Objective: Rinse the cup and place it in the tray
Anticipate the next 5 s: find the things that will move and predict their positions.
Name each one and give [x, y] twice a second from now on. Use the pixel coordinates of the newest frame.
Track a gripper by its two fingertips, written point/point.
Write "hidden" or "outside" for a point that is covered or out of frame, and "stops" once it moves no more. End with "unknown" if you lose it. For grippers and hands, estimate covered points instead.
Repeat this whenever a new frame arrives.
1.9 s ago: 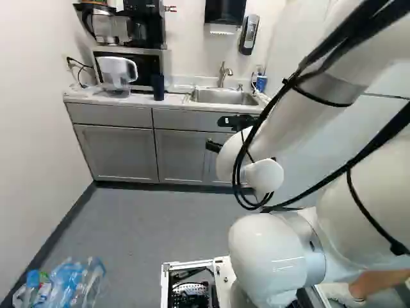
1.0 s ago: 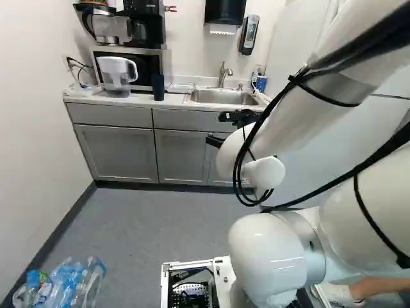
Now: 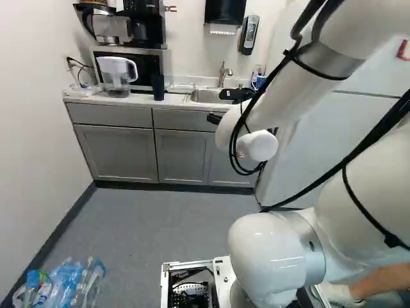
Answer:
black robot gripper: [211, 115]/[247, 117] [210, 105]/[246, 108] [210, 97]/[246, 100] [209, 90]/[245, 92] [209, 83]/[245, 86] [209, 77]/[245, 80] [209, 71]/[244, 74] [208, 67]/[244, 69] [208, 64]/[244, 66] [209, 61]/[244, 63] [209, 58]/[244, 61]

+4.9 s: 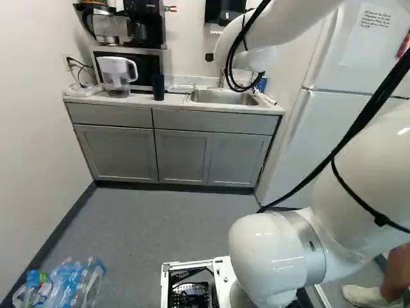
dark blue cup: [158, 87] [158, 87] [158, 87] [155, 89] [151, 90] [151, 92] [151, 93] [149, 96] [148, 97] stops
metal faucet handle: [222, 67] [222, 67] [222, 67] [223, 67] [224, 67] hidden hidden hidden hidden [249, 71] [249, 71]

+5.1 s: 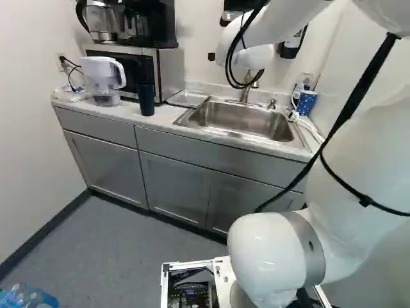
black robot gripper: [211, 58]/[245, 61] [215, 60]/[247, 64] [219, 63]/[249, 66] [223, 66]/[251, 69] [226, 64]/[252, 67] [227, 61]/[253, 65] [229, 61]/[255, 65] [233, 63]/[261, 67] [237, 68]/[268, 73] [240, 81]/[272, 88] [240, 98]/[274, 106]

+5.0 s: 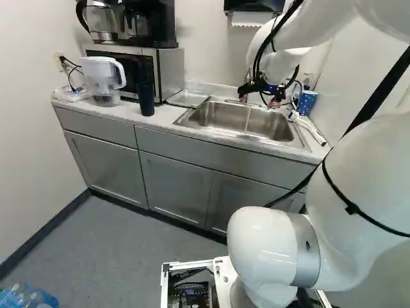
black robot gripper: [240, 98]/[274, 106] [238, 101]/[272, 108] [228, 102]/[262, 108] [219, 102]/[252, 108] [208, 102]/[241, 107] [197, 102]/[231, 106] [186, 103]/[220, 104] [175, 103]/[208, 102] [164, 103]/[197, 101] [152, 103]/[185, 99] [142, 102]/[174, 97]

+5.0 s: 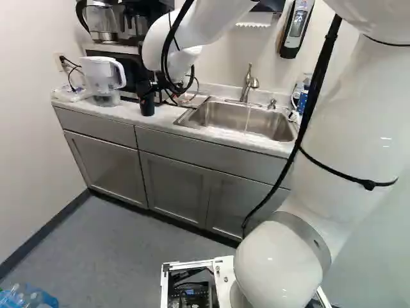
black robot gripper: [142, 102]/[174, 97] [136, 100]/[167, 96] [134, 98]/[165, 96] [133, 98]/[163, 96] [133, 98]/[163, 96] [133, 98]/[163, 97] [133, 98]/[162, 98] [138, 98]/[154, 99] [138, 98]/[154, 99] [141, 94]/[157, 95] [152, 88]/[168, 90]

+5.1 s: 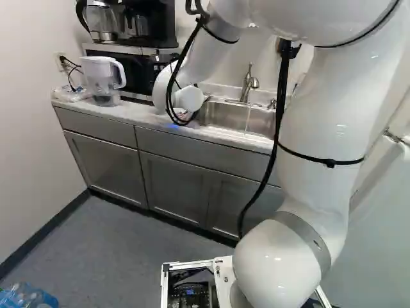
black robot gripper: [154, 87]/[170, 89] [164, 86]/[180, 87] [174, 86]/[190, 87] [184, 86]/[200, 88] [193, 87]/[209, 89] [203, 87]/[219, 89] [211, 90]/[227, 92] [219, 97]/[235, 99] [226, 103]/[243, 105] [235, 106]/[251, 109] [239, 108]/[255, 110]

